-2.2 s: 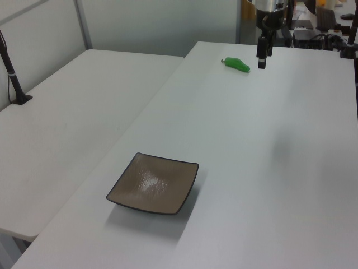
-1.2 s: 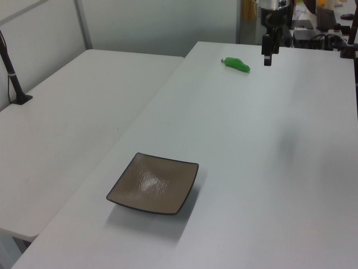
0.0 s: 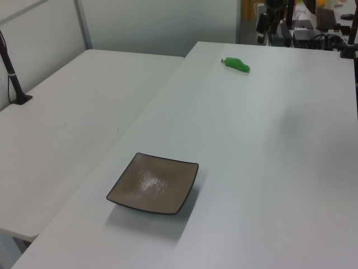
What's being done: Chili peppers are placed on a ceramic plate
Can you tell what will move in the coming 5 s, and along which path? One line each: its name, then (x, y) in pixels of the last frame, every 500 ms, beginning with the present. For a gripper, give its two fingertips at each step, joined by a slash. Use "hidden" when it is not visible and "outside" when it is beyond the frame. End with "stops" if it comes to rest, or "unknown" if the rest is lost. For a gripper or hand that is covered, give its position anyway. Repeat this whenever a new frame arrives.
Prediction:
green chili pepper: (237, 64) (237, 64) (237, 64) (237, 64) (237, 64) (237, 64) (235, 64) (234, 59) (233, 54) (228, 60) (216, 70)
gripper: (272, 34)/(261, 42) (259, 38)/(245, 45) (253, 40)/(238, 46) (250, 49)/(236, 53) (251, 55)/(236, 60) (246, 63)/(234, 67) (241, 66)/(236, 68) (239, 61)/(235, 62) (238, 55)/(233, 57) (236, 62)/(232, 65) (222, 68)/(217, 70)

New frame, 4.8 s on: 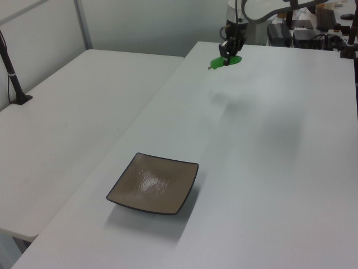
green chili pepper: (225, 62) (205, 81) (191, 103) (178, 119) (171, 147) (163, 177) (158, 192) stops
gripper: (231, 62)/(226, 65) (212, 83)/(207, 85) (198, 106)/(191, 108) (185, 122)/(178, 124) (177, 146)/(170, 149) (177, 158)/(156, 164) (188, 152)/(169, 163) (224, 123)/(217, 142) (252, 89)/(249, 107) (272, 64)/(266, 78) (271, 63)/(264, 76)

